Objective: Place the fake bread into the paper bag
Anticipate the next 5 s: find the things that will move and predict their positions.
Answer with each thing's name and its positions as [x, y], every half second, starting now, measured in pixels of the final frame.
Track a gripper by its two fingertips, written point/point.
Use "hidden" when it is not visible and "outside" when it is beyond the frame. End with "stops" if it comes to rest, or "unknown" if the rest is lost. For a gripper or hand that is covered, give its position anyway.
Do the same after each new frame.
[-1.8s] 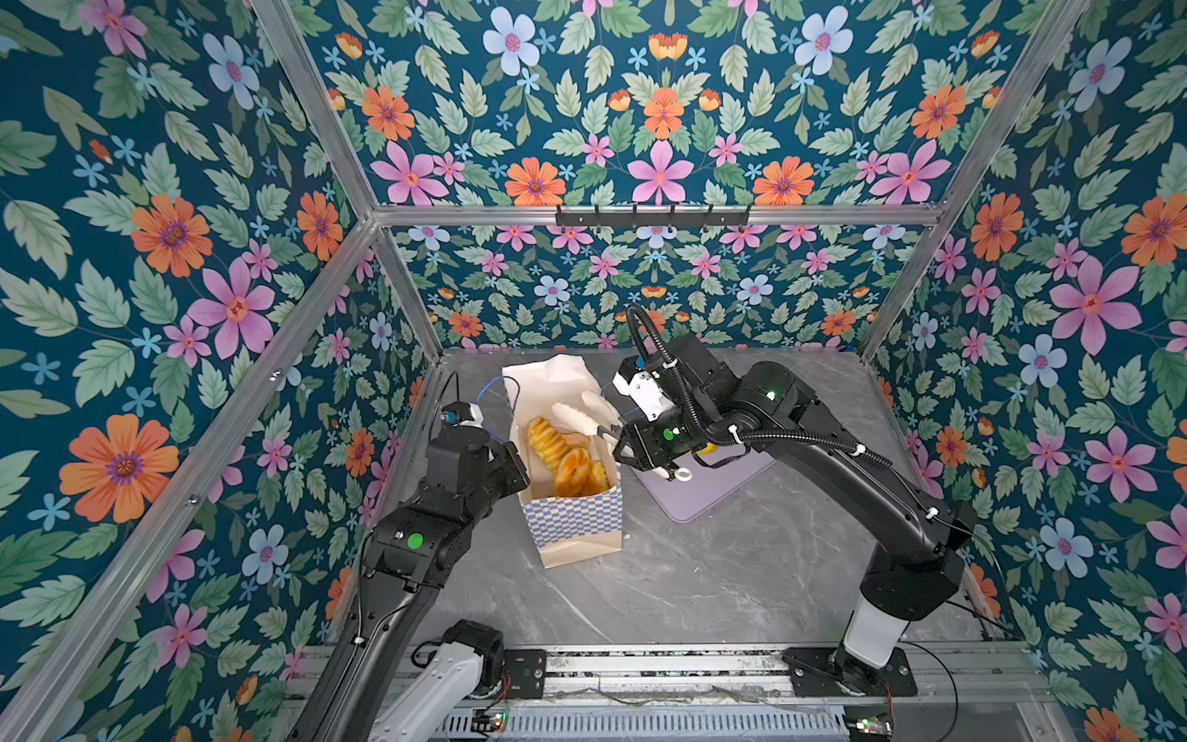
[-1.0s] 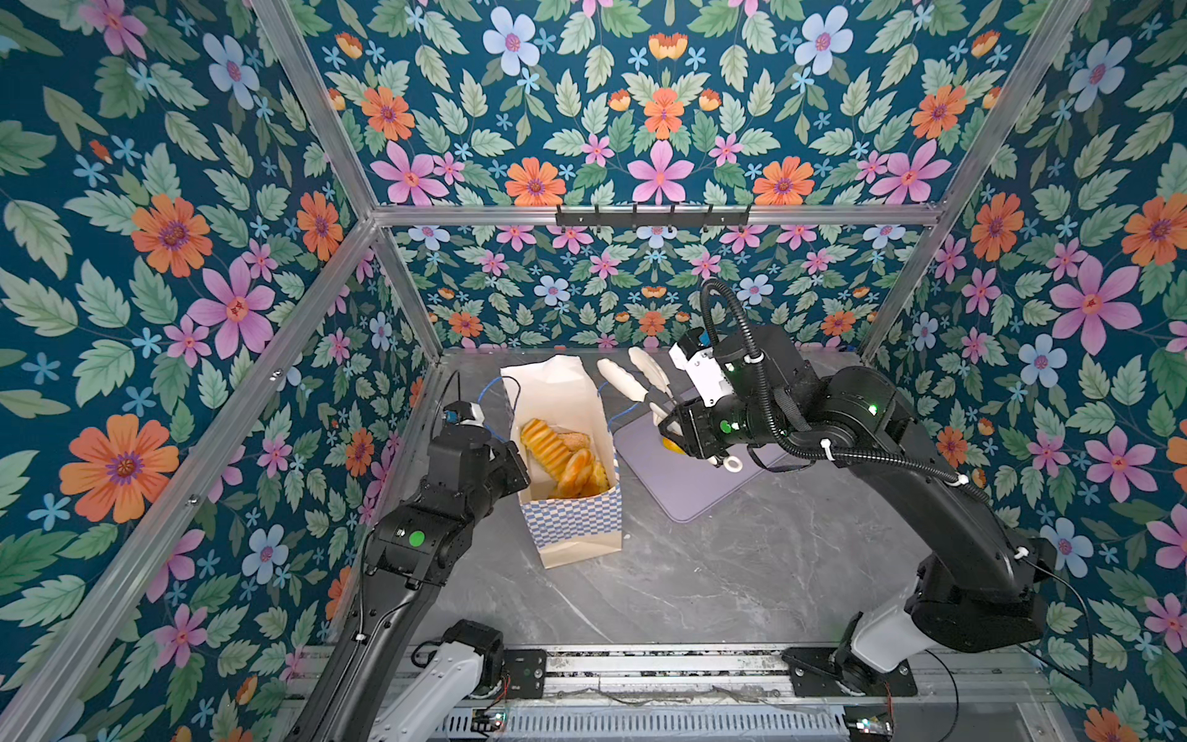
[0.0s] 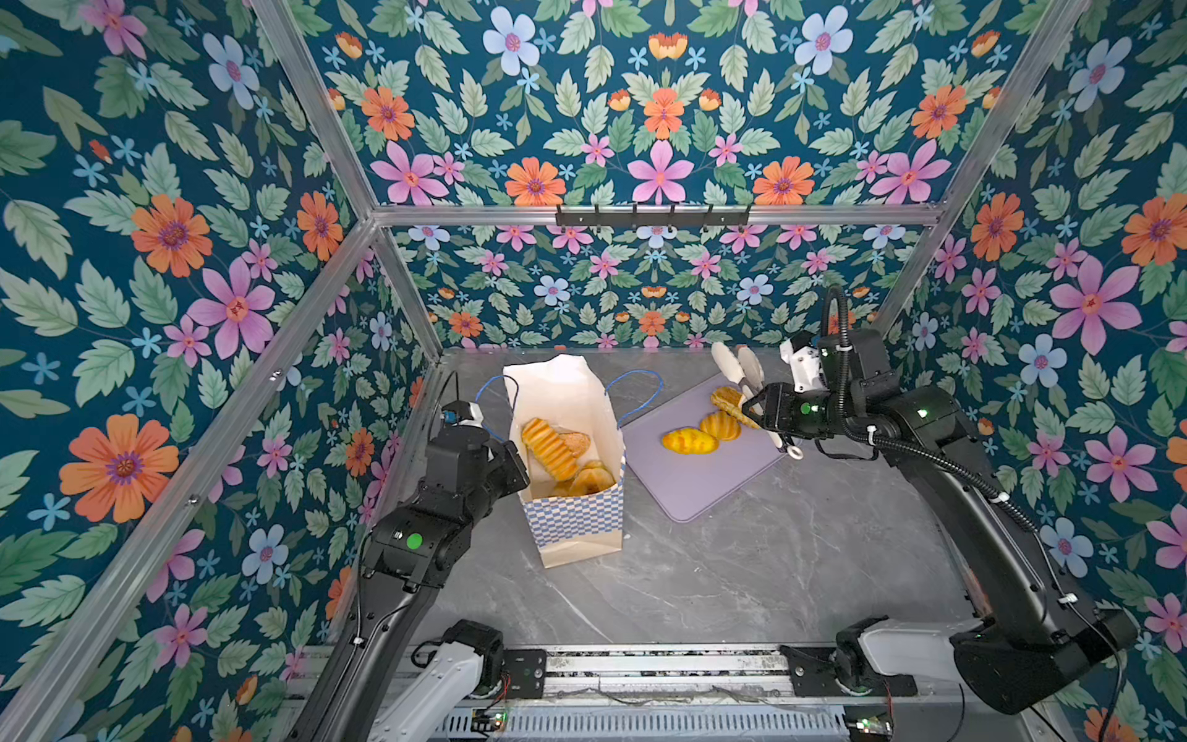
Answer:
long ridged bread: [738, 406] [738, 406] [738, 406] [738, 406] [738, 406] [737, 406] [739, 406] [745, 402] [752, 395] [757, 376] [760, 347]
white-tipped tongs: [757, 397] [783, 414] [792, 430] [789, 432] [782, 433] [776, 434] [775, 434] [780, 432] [788, 429] [794, 417] [800, 400]
robot's right gripper: [744, 408]/[762, 413] [769, 420]/[783, 432] [781, 434]/[791, 448] [776, 432]/[786, 447] [770, 435]/[779, 450] [762, 437]/[771, 452] [761, 439]/[767, 450] [769, 436]/[773, 444] [775, 434]/[780, 442] [782, 425]/[787, 433] [788, 405]/[793, 412]

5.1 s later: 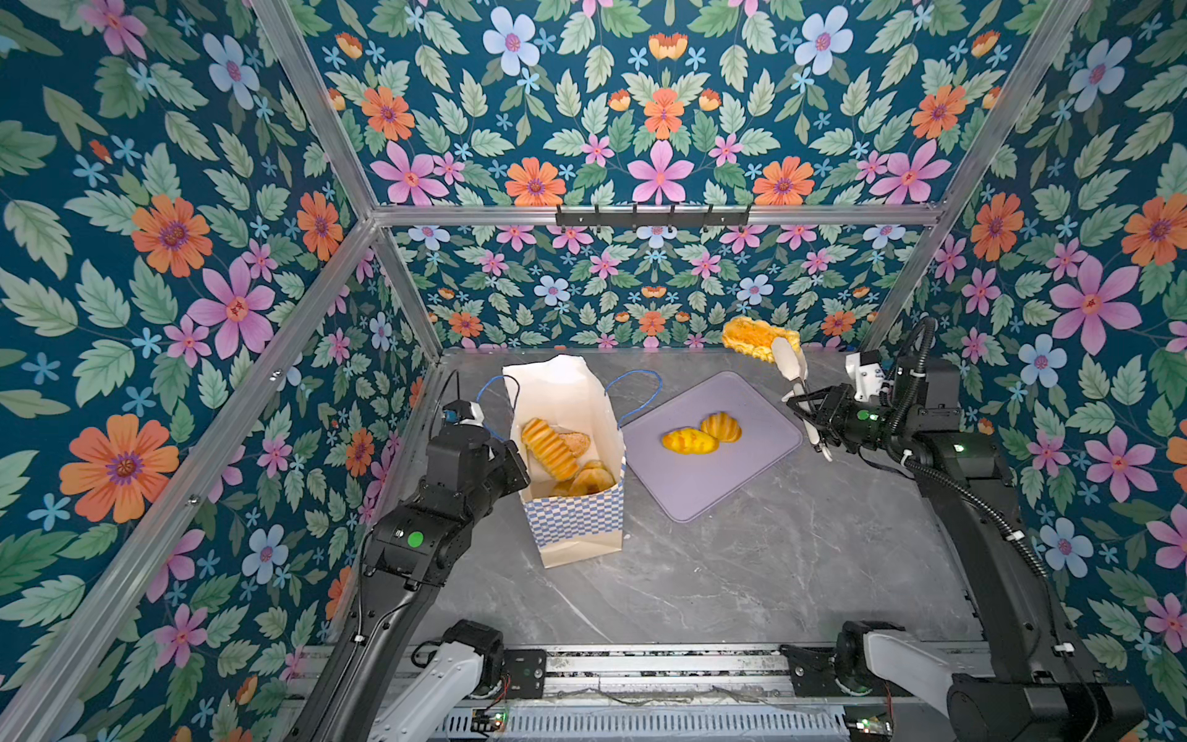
long ridged bread: [760, 339] [767, 326] [763, 319] [736, 319] [681, 331] [632, 353] [592, 383] [577, 413] [574, 442] [576, 471] [577, 482]
white-tipped tongs: [801, 395] [809, 389] [810, 386] [792, 387] [749, 395] [708, 408] [671, 425] [652, 440] [648, 443] [653, 434] [684, 410]
robot's right gripper: [789, 401]/[795, 408] [797, 394]/[803, 400] [801, 389]/[807, 395] [780, 395]/[786, 399] [740, 405]/[748, 406] [701, 420]/[711, 417] [663, 440]/[674, 434] [648, 459]/[659, 450] [642, 466]/[661, 452] [644, 458]/[662, 444] [675, 424]/[694, 413]

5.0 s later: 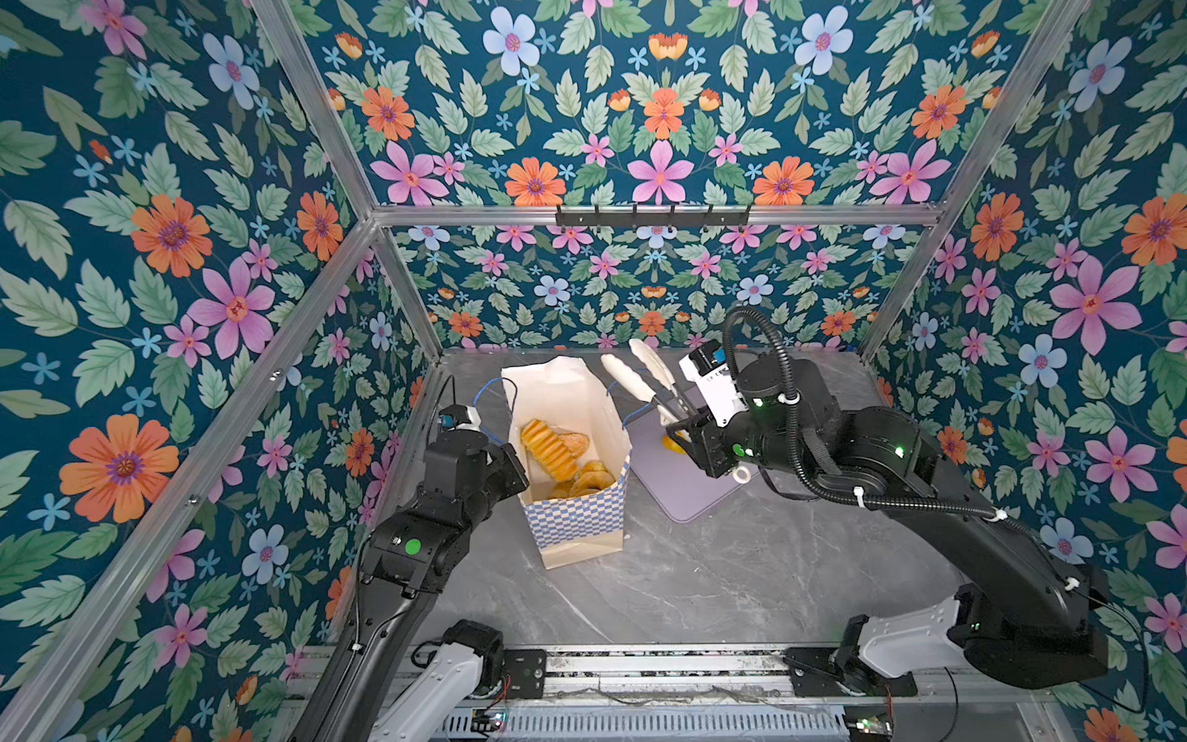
white-tipped tongs: [681, 410] [733, 410] [755, 422] [752, 432] [741, 434] [737, 434] [733, 432] [733, 431] [736, 429] [740, 427] [745, 420]
robot's right gripper: [670, 428]/[689, 416] [732, 409]/[751, 409] [746, 436]/[762, 441] [742, 445]/[759, 449] [736, 449]/[755, 450] [734, 450]/[755, 448] [729, 448]/[751, 444] [731, 443]/[753, 440] [733, 445]/[748, 443] [737, 441]/[749, 440] [742, 433]/[753, 433]

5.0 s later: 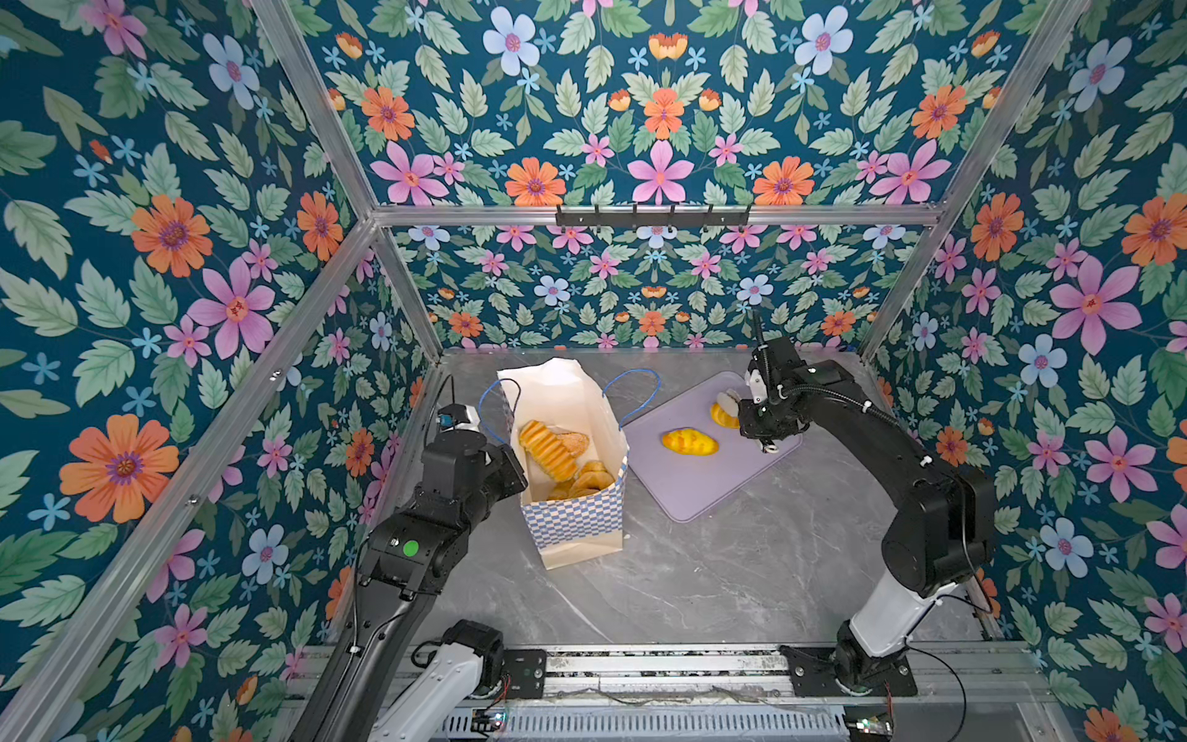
round striped bun: [729, 412] [729, 388] [722, 362] [702, 346] [661, 346] [617, 363] [585, 380] [569, 399] [562, 417] [556, 427] [538, 479]
white-tipped tongs: [746, 419] [755, 403] [755, 386] [743, 377] [711, 379] [667, 390] [633, 400] [616, 417] [606, 430] stops
robot's right gripper: [743, 432]/[754, 432] [748, 416]/[759, 416] [751, 394]/[762, 395] [740, 386]/[751, 387] [701, 393]/[712, 391] [660, 405]/[671, 402] [627, 417]/[638, 413] [611, 432]/[621, 428] [600, 448]/[614, 442] stops

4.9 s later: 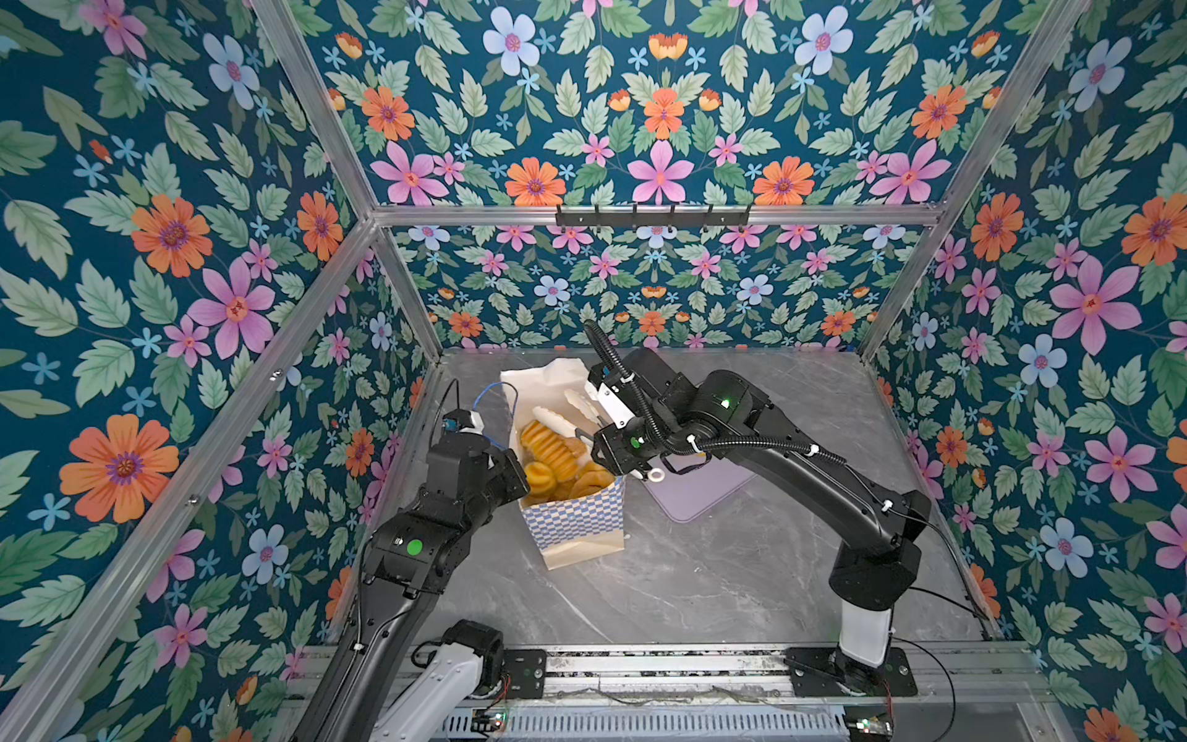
white-tipped tongs: [601, 438] [606, 423] [679, 384] [757, 406] [734, 454] [717, 461] [714, 457] [711, 450] stops
robot's right gripper: [595, 456]/[616, 444] [601, 441]/[623, 428] [670, 400]/[694, 390] [743, 422]/[766, 421] [721, 475]/[742, 472] [714, 481]/[734, 474] [717, 479]/[736, 470] [715, 465]/[734, 456] stops

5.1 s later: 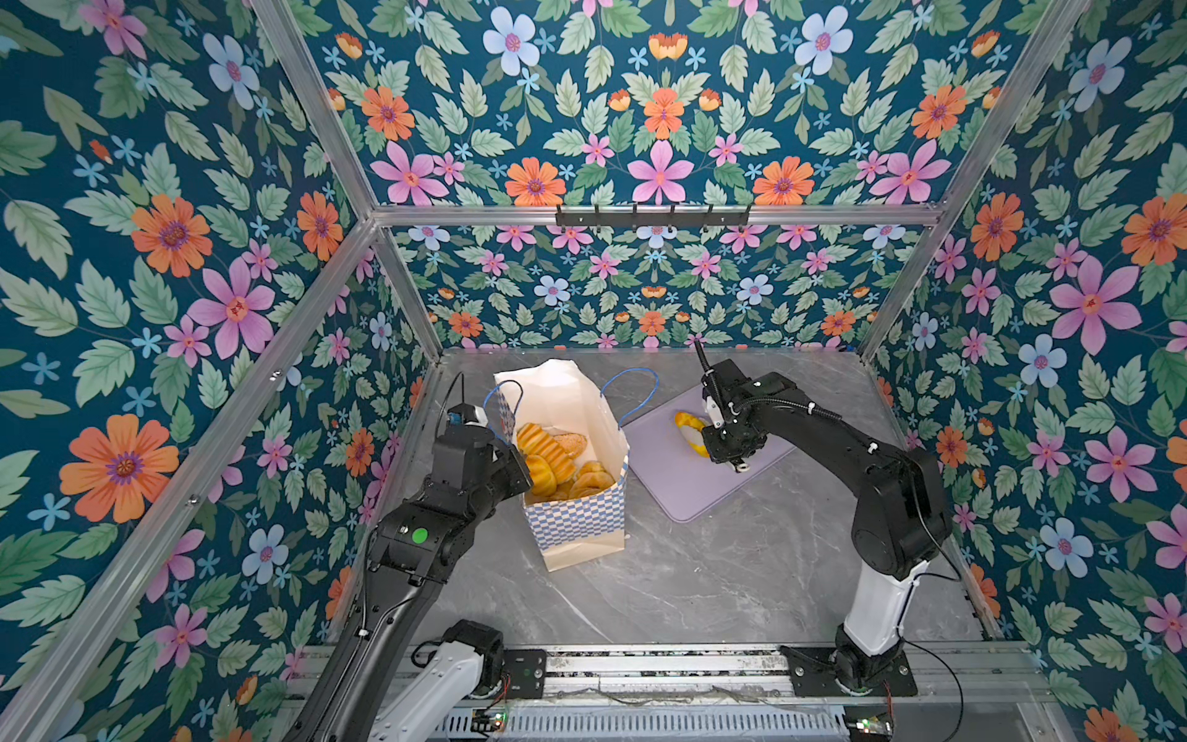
yellow oval bread roll: [694, 434] [698, 417] [699, 397] [689, 381] [679, 364] [657, 359] [615, 370] [577, 390] [571, 407] [579, 420] [581, 423]
white-tipped tongs: [714, 441] [721, 433] [724, 421] [721, 410] [718, 400] [701, 397] [665, 408] [631, 423] [620, 436] stops
robot's right gripper: [714, 458]/[728, 455] [719, 449]/[733, 446] [722, 433]/[736, 431] [724, 415]/[739, 414] [719, 405]/[732, 405] [699, 408]/[712, 406] [667, 414]/[680, 410] [624, 438]/[638, 432] [616, 451]/[630, 445] [617, 461]/[632, 454] [618, 462]/[634, 455]

